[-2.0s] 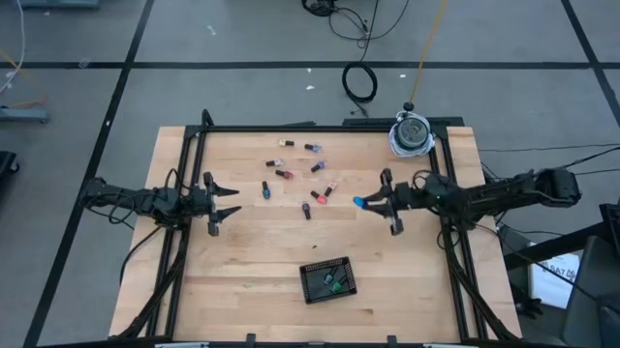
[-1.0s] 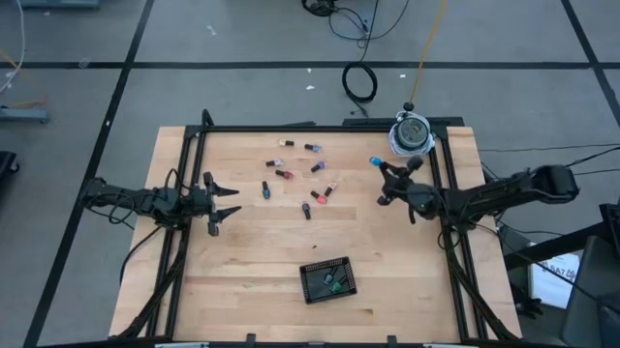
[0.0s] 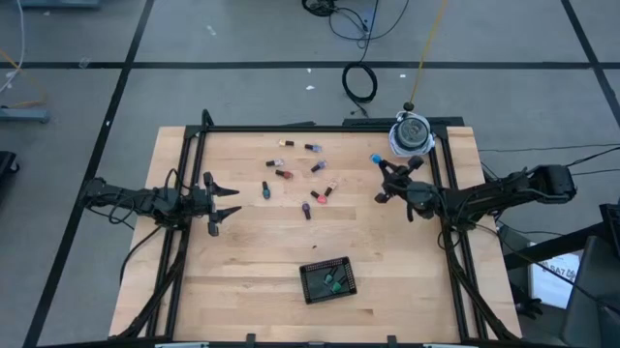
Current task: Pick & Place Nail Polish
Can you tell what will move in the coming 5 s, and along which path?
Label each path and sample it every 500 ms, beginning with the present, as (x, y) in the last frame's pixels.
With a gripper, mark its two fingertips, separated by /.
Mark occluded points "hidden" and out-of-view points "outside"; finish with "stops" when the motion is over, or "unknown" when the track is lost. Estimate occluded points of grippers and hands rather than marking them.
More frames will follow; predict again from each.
bright blue nail polish bottle: (377, 159) (365, 167) (363, 189) (368, 211) (401, 238) (391, 244) (341, 272) (325, 286) (317, 286) stops
robot's right gripper: (379, 164)/(381, 161) (366, 173)/(368, 170) (357, 186)/(358, 183) (366, 214)/(364, 211) (404, 247)/(401, 244) (391, 249)/(388, 246) (338, 276)/(336, 273) (331, 287)/(329, 282) (332, 286)/(328, 278) (321, 229)/(321, 222) (331, 174)/(335, 166)

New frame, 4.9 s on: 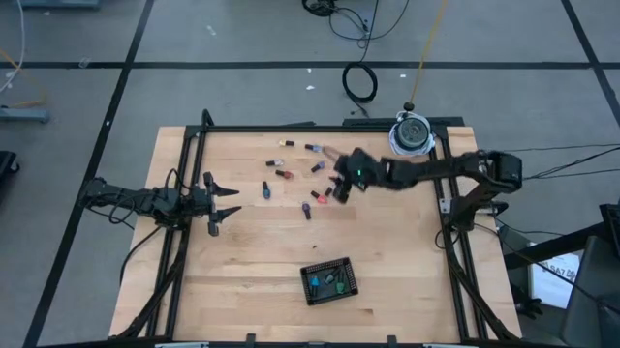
robot's right gripper: (329, 177)/(333, 170) (326, 183)/(330, 174) (337, 187)/(340, 179) (337, 191)/(338, 182) (337, 194)/(340, 184) (338, 194)/(340, 186) (335, 193)/(337, 185) (333, 192)/(335, 185) (333, 193)/(334, 190) (333, 194)/(335, 185) (337, 193)/(340, 184)

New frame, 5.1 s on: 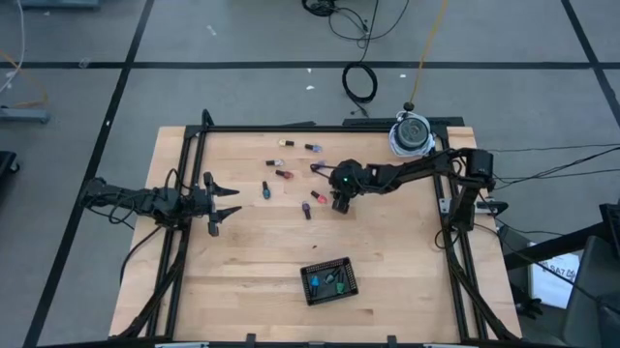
pale pink nail polish bottle: hidden hidden hidden hidden (347, 204) (351, 218) (376, 250) (373, 247) (361, 218) (359, 180) (366, 176)
robot's right gripper: (340, 194)/(343, 185) (342, 199)/(345, 191) (345, 197)/(346, 195) (341, 190)/(341, 188) (340, 202)/(340, 199) (348, 223)/(346, 221) (375, 254)/(371, 251) (370, 250)/(367, 247) (349, 220)/(347, 216) (357, 177)/(359, 174) (360, 175)/(362, 172)

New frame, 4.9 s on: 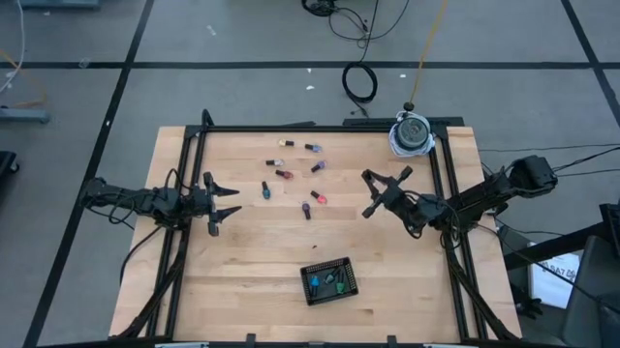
pale pink nail polish bottle: (367, 175) (361, 181) (359, 184) (356, 187) (354, 190) (351, 198) (351, 212) (357, 230) (361, 244) (366, 258) (347, 267)
robot's right gripper: (362, 173)/(364, 171) (355, 180)/(358, 178) (354, 182)/(356, 179) (350, 186)/(352, 183) (348, 190)/(349, 187) (345, 198)/(346, 194) (345, 216)/(345, 213) (356, 233)/(354, 229) (372, 250)/(369, 247) (382, 258)/(379, 255) (341, 275)/(340, 272)

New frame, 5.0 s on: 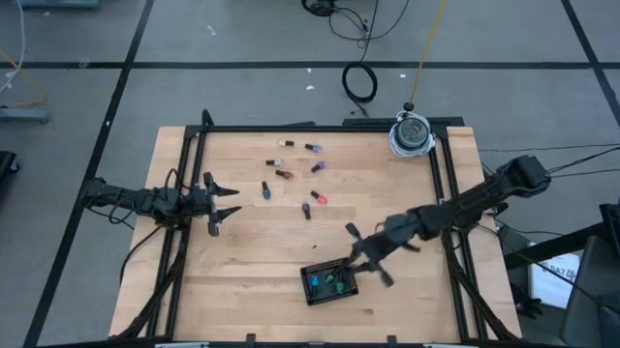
pale pink nail polish bottle: (347, 267) (321, 291) (315, 300) (320, 294) (325, 288) stops
robot's right gripper: (341, 275)/(340, 272) (319, 295)/(317, 292) (320, 298)/(315, 290) (318, 286)/(314, 277) (313, 215)/(316, 205) (315, 202)/(320, 189) (317, 204)/(322, 192) (319, 206)/(323, 195) (321, 213)/(323, 202) (327, 213)/(329, 206) (328, 213)/(329, 207)

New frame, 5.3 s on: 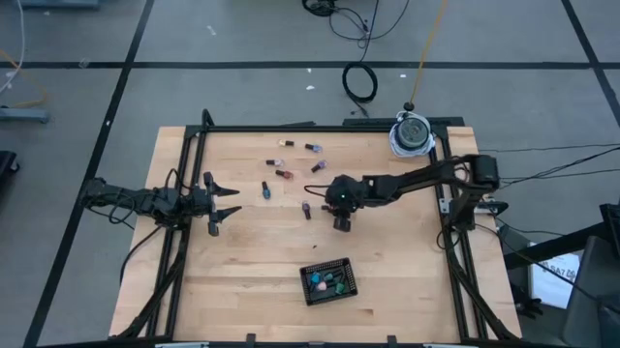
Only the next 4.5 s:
coral red nail polish bottle: (329, 208) (340, 205) (353, 207) (368, 231) (365, 226) (357, 212) (359, 197) (358, 191) stops
robot's right gripper: (327, 211)/(328, 205) (338, 208)/(339, 201) (352, 208)/(352, 201) (367, 237)/(363, 230) (374, 248)/(368, 240) (354, 216)/(353, 209) (358, 196)/(360, 189) (356, 192)/(359, 186) stops

